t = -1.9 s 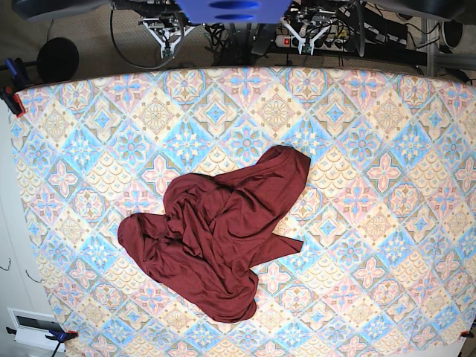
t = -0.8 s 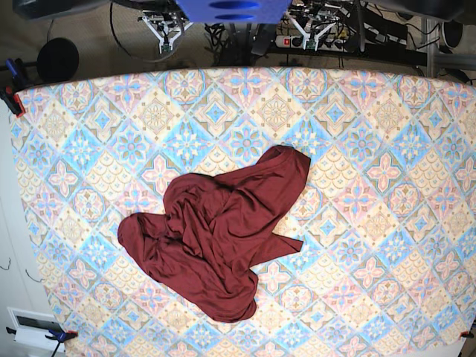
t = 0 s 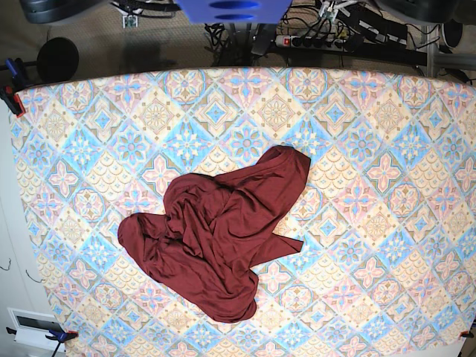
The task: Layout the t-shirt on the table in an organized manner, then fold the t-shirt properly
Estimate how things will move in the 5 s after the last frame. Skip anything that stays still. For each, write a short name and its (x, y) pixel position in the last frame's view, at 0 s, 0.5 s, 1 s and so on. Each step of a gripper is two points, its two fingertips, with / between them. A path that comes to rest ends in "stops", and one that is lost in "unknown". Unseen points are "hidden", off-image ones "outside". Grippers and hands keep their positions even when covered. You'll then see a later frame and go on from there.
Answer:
dark red long-sleeved t-shirt: (216, 231) (216, 231) (216, 231) (216, 231) (216, 231) (216, 231) (216, 231) (216, 232) (214, 233) (211, 236) (199, 236)
robot's left gripper: outside (330, 12)/(329, 12) (340, 43)/(339, 43) (345, 76)/(345, 76) (351, 106)/(341, 105) (350, 110)/(340, 109) (350, 109)/(340, 108) (350, 107)/(340, 106) (350, 105)/(340, 104) (349, 112)/(340, 111) (349, 127)/(340, 126)
robot's right gripper: (137, 7)/(137, 7) (106, 28)/(106, 28) (141, 54)/(140, 54) (210, 90)/(206, 92) (216, 131)/(202, 140) (254, 143)/(243, 154) (278, 139)/(270, 152) (283, 148)/(276, 161) (276, 161)/(276, 161) (189, 183)/(188, 184) (71, 200)/(70, 200)

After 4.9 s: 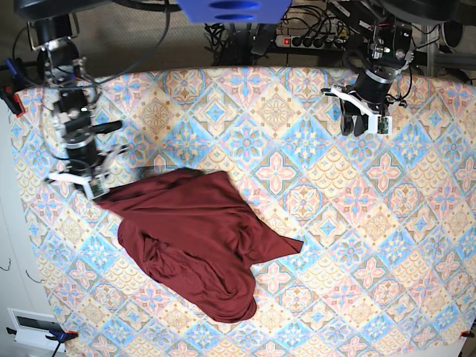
dark red long-sleeved t-shirt: (202, 237) (184, 231) (173, 227) (173, 227) (173, 227) (173, 226) (173, 224) (166, 216) (157, 200) (152, 186) (151, 186)
robot's left gripper: (350, 125)/(340, 124) (336, 139)/(326, 138) (328, 178)/(319, 176) (315, 234)/(307, 236) (286, 236)/(273, 244) (270, 227)/(259, 234) (285, 216)/(285, 216) (322, 151)/(322, 151) (342, 87)/(342, 87) (344, 74)/(344, 74) (344, 68)/(331, 65)
robot's right gripper: (94, 195)/(93, 196) (17, 187)/(16, 187) (40, 190)/(39, 190) (60, 183)/(59, 183) (65, 182)/(64, 182) (65, 182)/(64, 182) (65, 186)/(64, 186) (55, 184)/(54, 184) (36, 162)/(35, 162) (23, 152)/(22, 151) (23, 152)/(22, 151)

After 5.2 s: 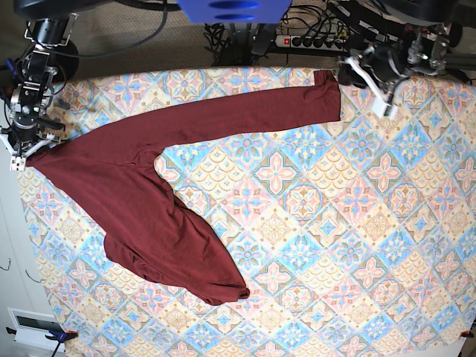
dark red long-sleeved t-shirt: (151, 186) (151, 186) (151, 186) (151, 186) (151, 186) (151, 186) (151, 186) (156, 187) (178, 190) stops
robot's left gripper: (351, 74)/(338, 71) (354, 151)/(342, 152) (295, 207)/(285, 211) (212, 232)/(201, 237) (216, 225)/(206, 232) (203, 224)/(193, 230) (226, 216)/(216, 222) (226, 216)/(216, 223) (224, 215)/(213, 221) (221, 201)/(210, 205) (206, 194)/(206, 194)
robot's right gripper: (23, 151)/(22, 151) (26, 140)/(14, 138) (38, 162)/(23, 159) (106, 182)/(89, 185) (110, 185)/(93, 189) (163, 194)/(147, 204) (170, 193)/(158, 204) (166, 194)/(155, 203) (201, 158)/(200, 159) (180, 167)/(179, 168) (174, 166)/(173, 167)

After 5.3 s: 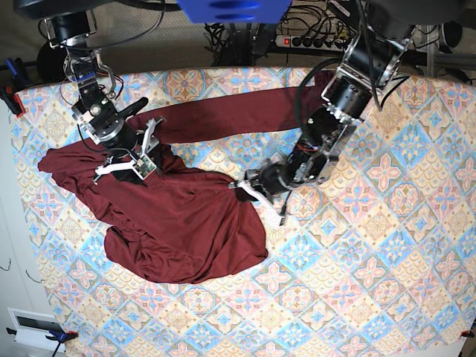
dark red long-sleeved t-shirt: (178, 190) (186, 179) (192, 172) (195, 171) (195, 171) (203, 177) (221, 174) (234, 165) (233, 164) (232, 164) (237, 167)
robot's left gripper: (229, 189)/(228, 189) (257, 161)/(256, 161) (283, 123)/(283, 123) (335, 187)/(315, 187) (288, 192)/(270, 189) (324, 218)/(323, 217) (378, 177)/(377, 177) (402, 116)/(401, 116) (417, 167)/(405, 171) (315, 211)/(301, 215) (306, 222)/(304, 222)
robot's right gripper: (153, 169)/(140, 180) (145, 160)/(132, 170) (141, 151)/(129, 160) (141, 151)/(129, 160) (141, 151)/(129, 160) (141, 152)/(128, 161) (138, 162)/(125, 171) stops

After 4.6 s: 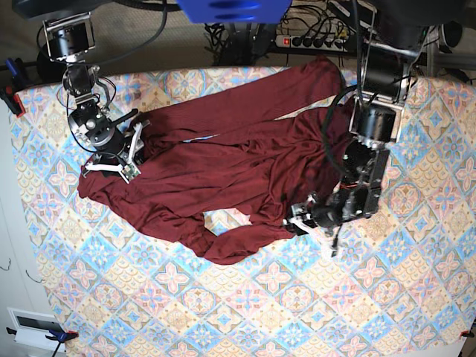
dark red long-sleeved t-shirt: (232, 164) (238, 167) (246, 170) (255, 173) (264, 176) (266, 176) (267, 176) (267, 176) (266, 176) (260, 179) (259, 179)
robot's left gripper: (303, 215)/(288, 218) (321, 233)/(319, 234) (380, 275)/(378, 276) (428, 244)/(426, 244) (406, 224)/(391, 228) (348, 216)/(333, 221) (337, 182)/(322, 186) (332, 165)/(316, 168) (331, 158)/(316, 160) (329, 161)/(313, 163) (313, 161)/(298, 164)
robot's right gripper: (136, 159)/(124, 168) (136, 159)/(123, 168) (136, 159)/(123, 168) (136, 159)/(124, 168) (145, 158)/(133, 168) (164, 203)/(151, 214) (174, 224)/(164, 235) (183, 214)/(173, 227) (179, 218)/(179, 218) (159, 255)/(158, 256) (131, 265)/(123, 268)

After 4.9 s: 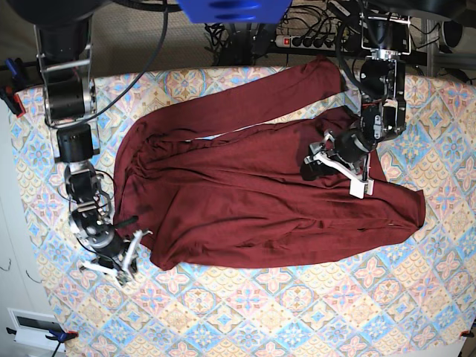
dark red long-sleeved t-shirt: (259, 179) (259, 179) (260, 178) (262, 177) (263, 176) (276, 176) (281, 177) (278, 177) (277, 177) (270, 178) (262, 182)
robot's left gripper: (315, 166)/(300, 169) (317, 139)/(301, 138) (332, 104)/(317, 105) (343, 113)/(331, 119) (384, 123)/(383, 124) (419, 135)/(419, 135) (417, 125)/(417, 125) (409, 121)/(408, 121) (408, 118)/(407, 118) (403, 130)/(402, 131) (412, 143)/(411, 144)
robot's right gripper: (135, 265)/(130, 268) (130, 233)/(116, 241) (138, 200)/(125, 209) (139, 193)/(126, 202) (139, 193)/(126, 202) (136, 188)/(123, 197) (134, 208)/(121, 215) (168, 227)/(156, 236) (196, 208)/(187, 219) (165, 241)/(155, 250) (142, 243)/(131, 251)

